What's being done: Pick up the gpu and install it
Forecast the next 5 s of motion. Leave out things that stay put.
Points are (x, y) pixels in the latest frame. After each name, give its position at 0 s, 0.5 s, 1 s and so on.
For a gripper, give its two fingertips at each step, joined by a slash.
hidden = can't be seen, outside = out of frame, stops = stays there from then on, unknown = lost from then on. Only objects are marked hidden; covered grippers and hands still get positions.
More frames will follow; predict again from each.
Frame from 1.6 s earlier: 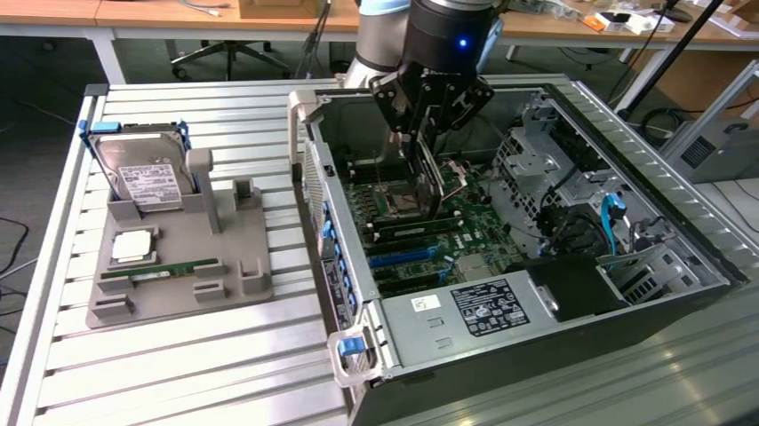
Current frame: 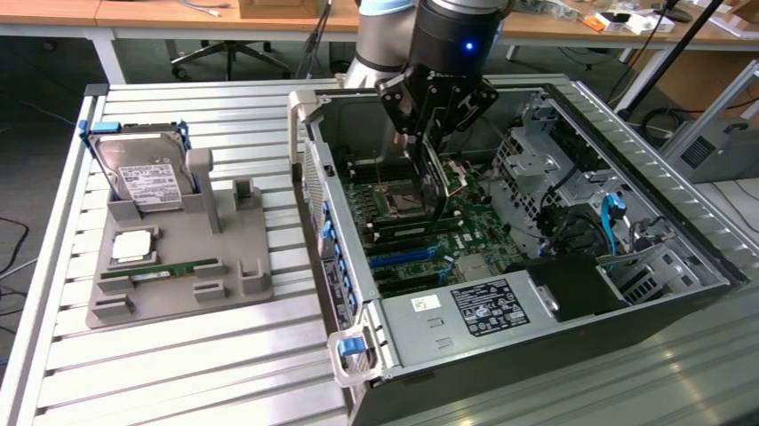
black graphics card: (426, 175) (427, 176) (428, 176) (429, 176) (431, 176) (432, 176) (435, 176) (437, 175) (440, 175) stops
gripper: (429, 151)/(415, 152) (430, 152)/(416, 152) (431, 152)/(417, 153) (432, 152)/(418, 153) (433, 153)/(419, 153) (434, 153)/(421, 154) (436, 153)/(423, 154) (439, 153)/(425, 153) (442, 152)/(429, 153) stops

